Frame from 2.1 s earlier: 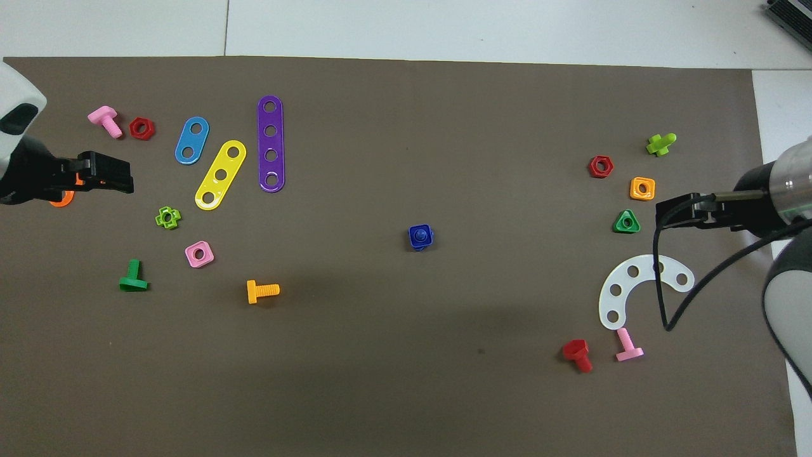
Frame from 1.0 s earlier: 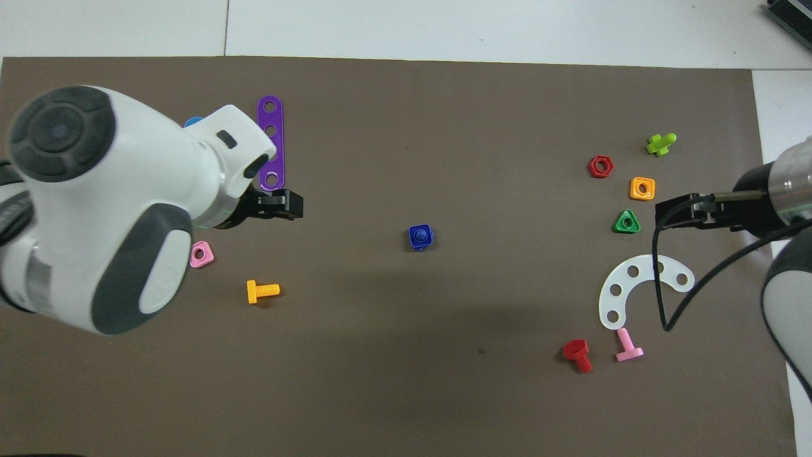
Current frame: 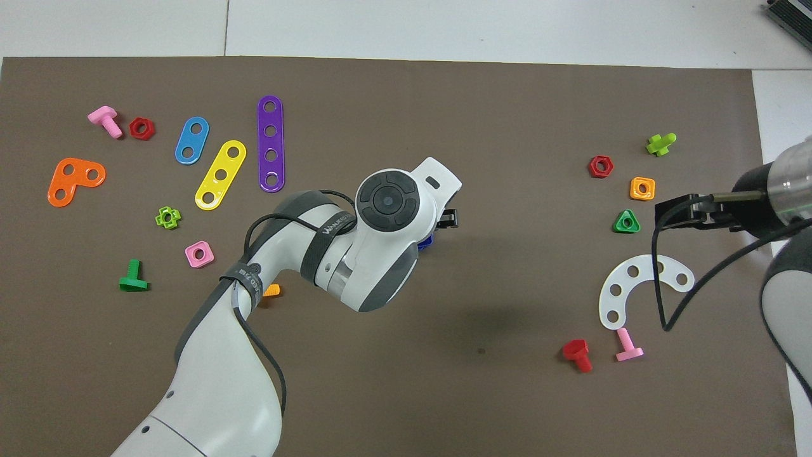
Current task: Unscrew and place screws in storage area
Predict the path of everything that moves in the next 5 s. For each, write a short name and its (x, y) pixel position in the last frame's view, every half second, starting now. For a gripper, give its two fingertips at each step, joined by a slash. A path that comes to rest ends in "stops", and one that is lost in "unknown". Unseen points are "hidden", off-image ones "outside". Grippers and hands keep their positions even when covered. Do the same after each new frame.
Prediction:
blue square nut: (420, 235) (420, 235) hidden hidden hidden (349, 193) (263, 211) (266, 225) stops
robot's left gripper: (438, 218)/(396, 221) (444, 234)/(406, 234) (438, 234)/(407, 234) (431, 234)/(409, 234) (426, 224)/(403, 225) (344, 183)/(320, 186) (272, 211)/(249, 209) (278, 225)/(241, 221) (218, 208)/(170, 208) (144, 219)/(84, 222) (106, 196)/(40, 201)
robot's right gripper: (730, 222)/(661, 222) (730, 222)/(661, 222) (730, 223)/(661, 222) (729, 223)/(660, 223) (729, 223)/(660, 222) (688, 216)/(621, 211) (575, 217)/(515, 214) (480, 210)/(428, 205) (458, 207)/(413, 202) (441, 226)/(403, 223) (427, 230)/(418, 229)

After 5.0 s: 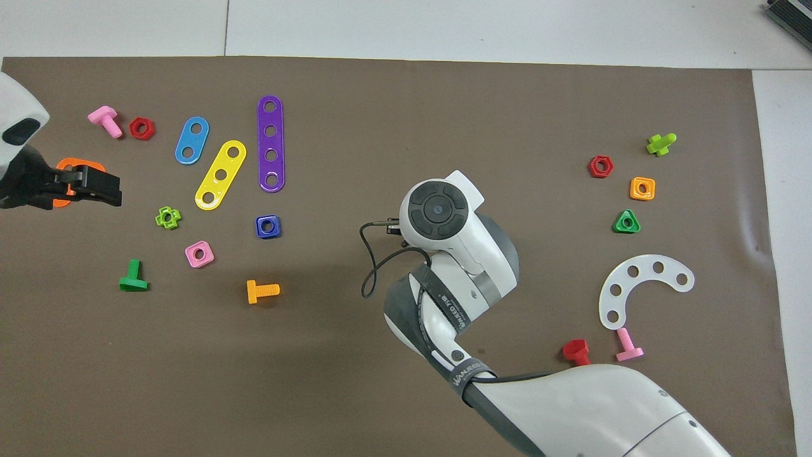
blue screw: hidden (475, 239) (506, 240) (549, 239) (570, 240) stops
robot's left gripper: (112, 196)/(46, 200) (42, 201)/outside stops
robot's right gripper: (427, 230)/(418, 230) (476, 231)/(466, 230) (537, 229)/(527, 228) (559, 228)/(550, 227) (581, 233)/(572, 232) (610, 230)/(567, 227) (648, 233)/(596, 228) (688, 212)/(625, 204) (705, 198)/(636, 190) (706, 212)/(637, 203) (716, 208)/(645, 201)

